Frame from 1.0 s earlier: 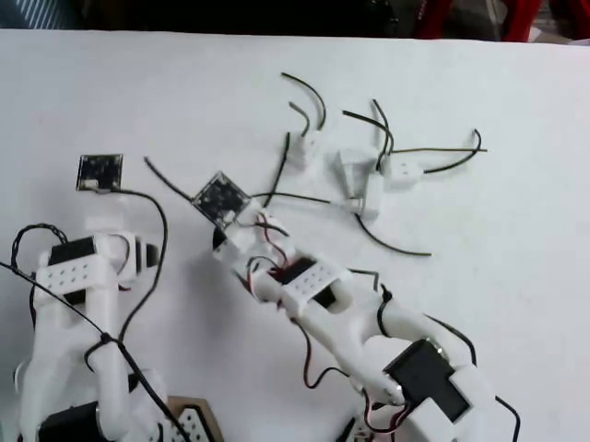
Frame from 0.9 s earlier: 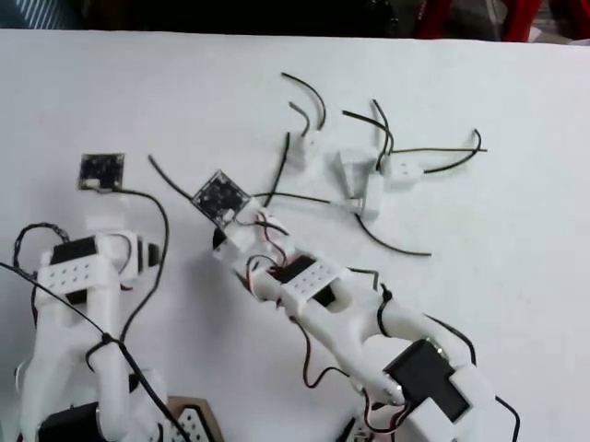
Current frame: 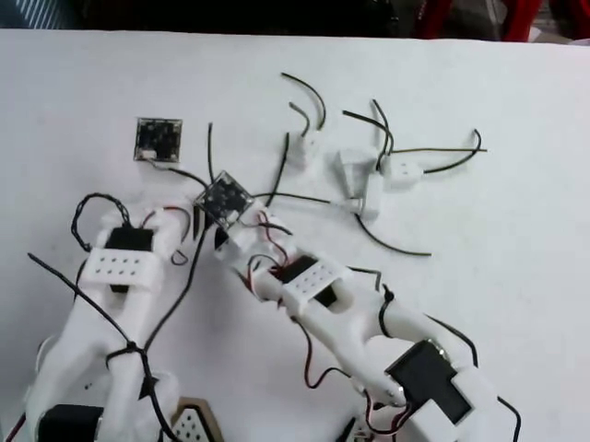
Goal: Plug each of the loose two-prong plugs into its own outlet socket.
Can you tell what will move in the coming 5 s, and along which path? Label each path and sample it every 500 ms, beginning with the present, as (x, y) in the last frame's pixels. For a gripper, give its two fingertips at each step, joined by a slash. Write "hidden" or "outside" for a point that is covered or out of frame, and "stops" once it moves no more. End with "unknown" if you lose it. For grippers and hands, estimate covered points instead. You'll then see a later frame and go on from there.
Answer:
left gripper: (205, 223)/(195, 220) (209, 225)/(199, 222) (194, 219)/(184, 217) (167, 208)/(157, 207) (169, 208)/(160, 207) (173, 208)/(164, 207) (176, 206)/(168, 203) (169, 200)/(162, 199) (162, 194)/(156, 194) (162, 207)/(156, 207) (171, 248)/(164, 247)
right gripper: (218, 230)/(236, 218) (223, 235)/(240, 222) (228, 237)/(245, 224) (237, 231)/(253, 218) (251, 222)/(270, 210) (266, 221)/(291, 207) (313, 200)/(338, 191) (318, 199)/(343, 189) (324, 198)/(347, 187) (327, 205)/(348, 194) (326, 224)/(346, 213)

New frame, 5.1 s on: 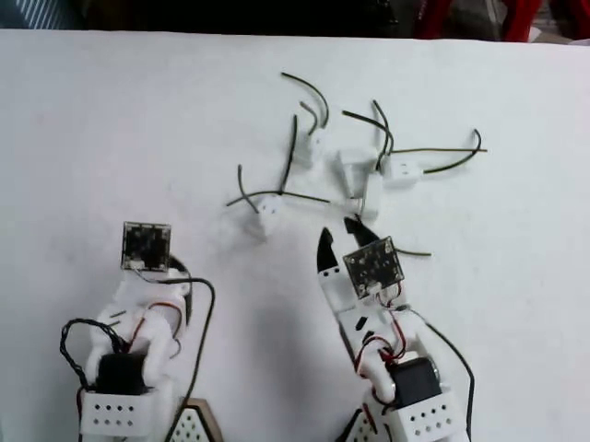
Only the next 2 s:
left gripper: (173, 256)/(166, 255) (184, 306)/(177, 304) stops
right gripper: (325, 227)/(346, 217) (326, 273)/(343, 263) (335, 314)/(347, 307) (342, 315)/(354, 308) (352, 308)/(365, 305)

